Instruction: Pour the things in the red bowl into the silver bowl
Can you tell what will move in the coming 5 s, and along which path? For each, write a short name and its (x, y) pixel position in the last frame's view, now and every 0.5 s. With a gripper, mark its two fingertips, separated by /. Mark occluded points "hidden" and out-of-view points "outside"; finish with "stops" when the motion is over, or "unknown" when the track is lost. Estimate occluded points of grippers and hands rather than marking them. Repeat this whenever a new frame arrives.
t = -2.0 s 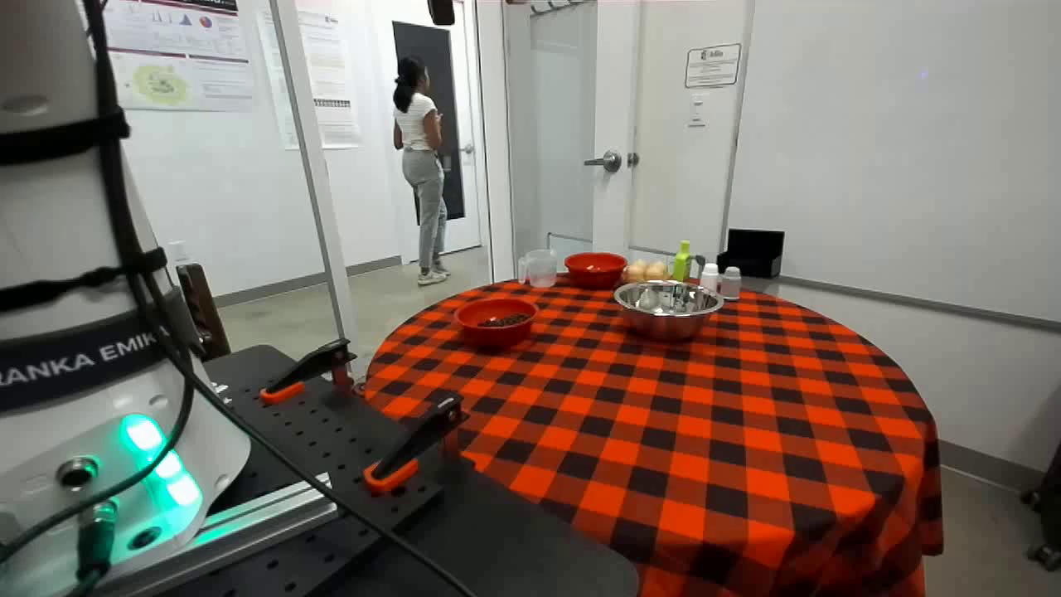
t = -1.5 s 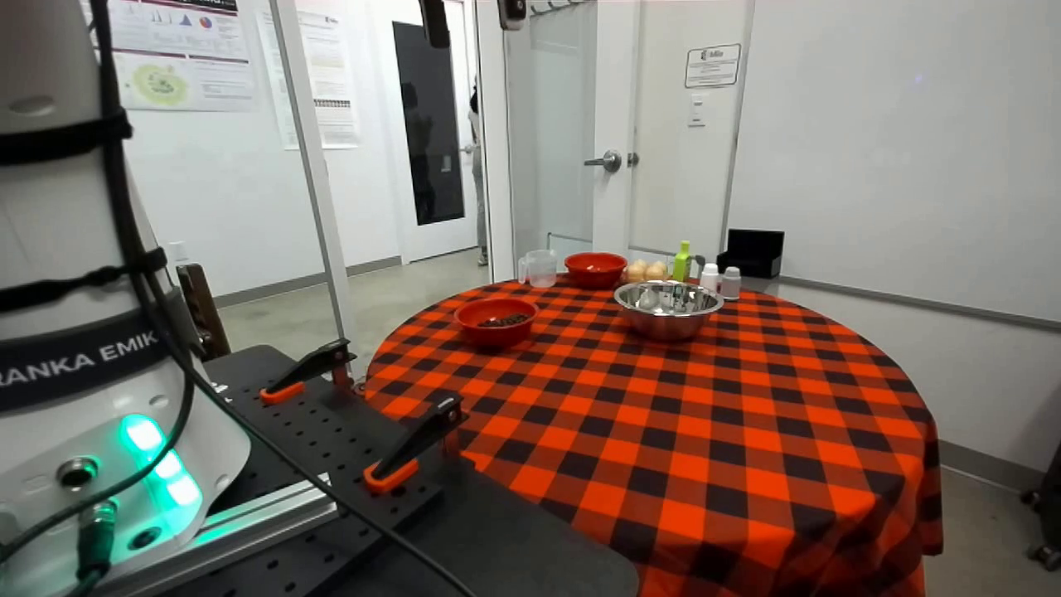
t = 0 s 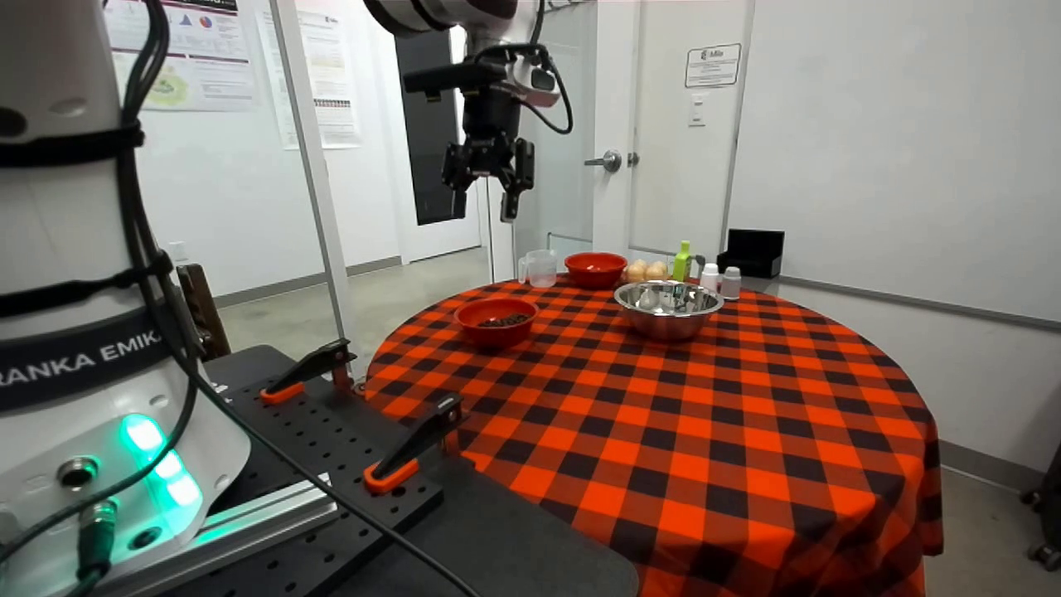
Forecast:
red bowl: (496, 322) (496, 322) (496, 322) (496, 322) (496, 322) (496, 322) (492, 325) (491, 324) (488, 314) (497, 298) (533, 284)
gripper: (509, 223)/(463, 220) (497, 266)/(470, 253) (487, 308)/(466, 292) (496, 331)/(478, 313) (510, 338)/(494, 320) (509, 355)/(493, 336) (505, 359)/(497, 349) (506, 348)/(503, 345) (499, 338)/(497, 335) (508, 321)/(505, 318) (547, 306)/(545, 304)

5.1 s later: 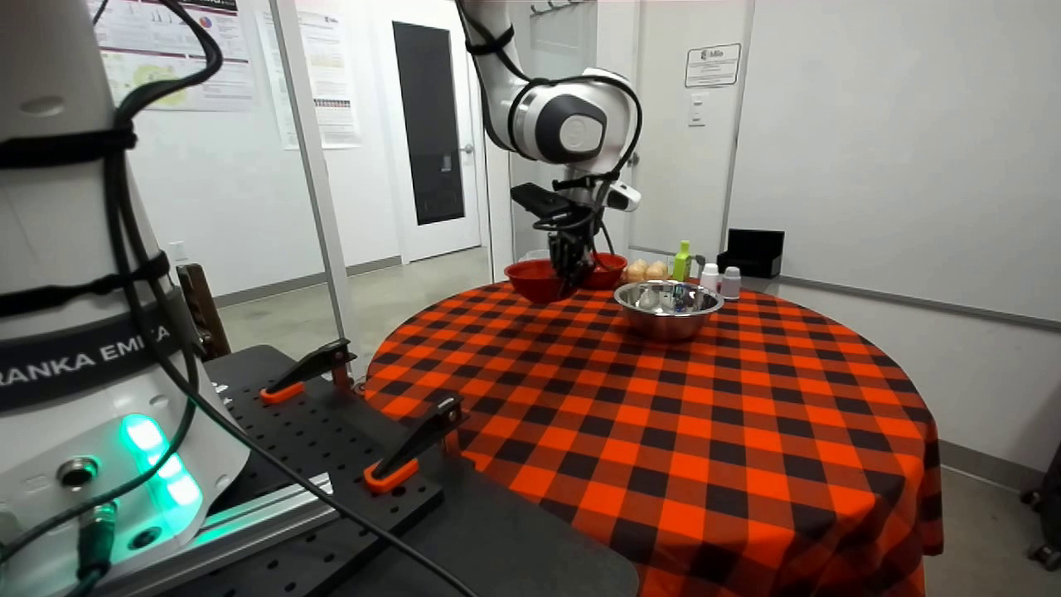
red bowl: (544, 280) (584, 250) (638, 240) (682, 252) (699, 263) (705, 265) (697, 258) (689, 247) (679, 241) (683, 253) (688, 252)
gripper: (562, 301)/(559, 298) (603, 262)/(600, 260) (669, 247)/(665, 246) (724, 257)/(719, 257) (744, 258)/(740, 259) (732, 249)/(728, 251) (723, 235)/(720, 238) (719, 219)/(715, 222) (700, 212)/(697, 216) (712, 230)/(709, 234) (714, 223)/(711, 227)

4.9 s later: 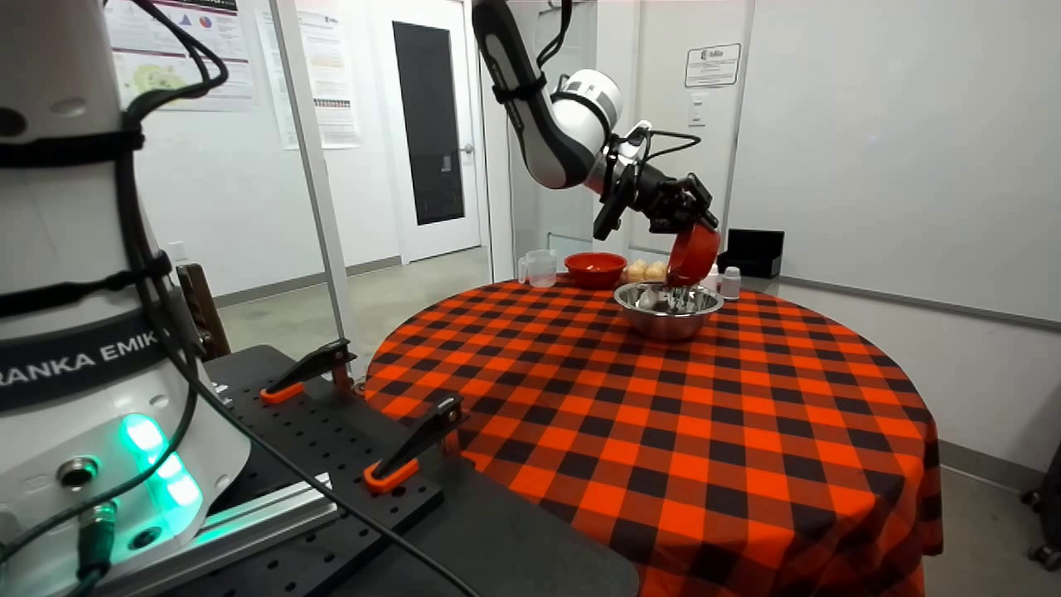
red bowl: (691, 254) (678, 246) (671, 243) (683, 242) (685, 242) (660, 235) (592, 259) (503, 291) (491, 297) (484, 301) (492, 308)
gripper: (717, 228)/(713, 231) (695, 214)/(692, 219) (681, 207)/(679, 212) (696, 208)/(694, 213) (706, 208)/(703, 213) (698, 212)/(693, 216) (634, 245)/(629, 247) (548, 292)/(543, 292) (491, 329)/(485, 328) (507, 321)/(502, 319) (542, 328)/(537, 327)

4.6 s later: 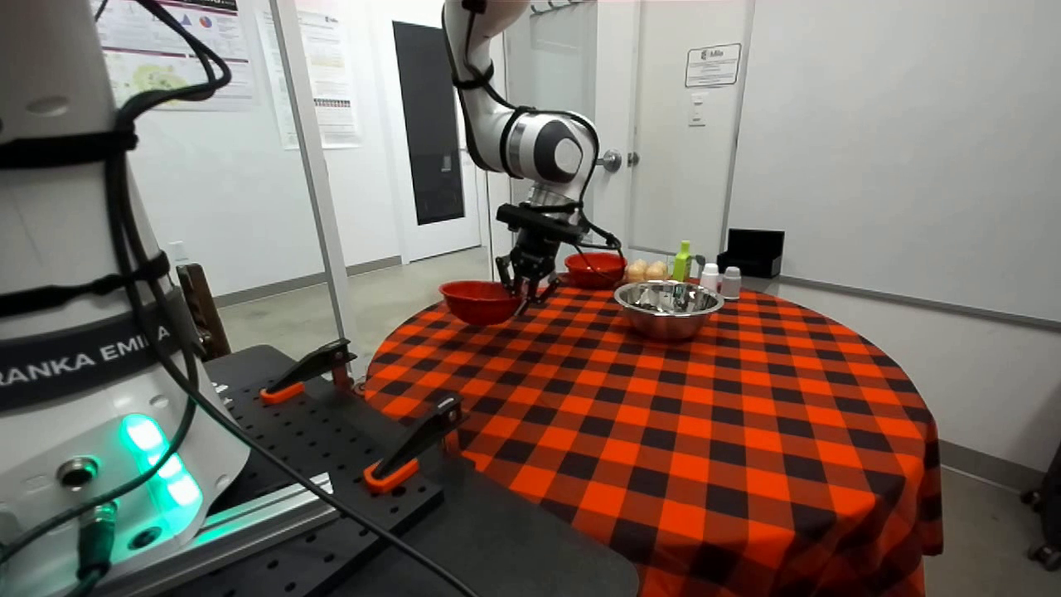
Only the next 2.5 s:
red bowl: (482, 302) (495, 310) (507, 318) stops
gripper: (518, 319)/(513, 318) (544, 334)/(539, 332) (553, 343)/(532, 335) (569, 313)/(528, 302) (559, 262)/(516, 250) (590, 181)/(546, 168)

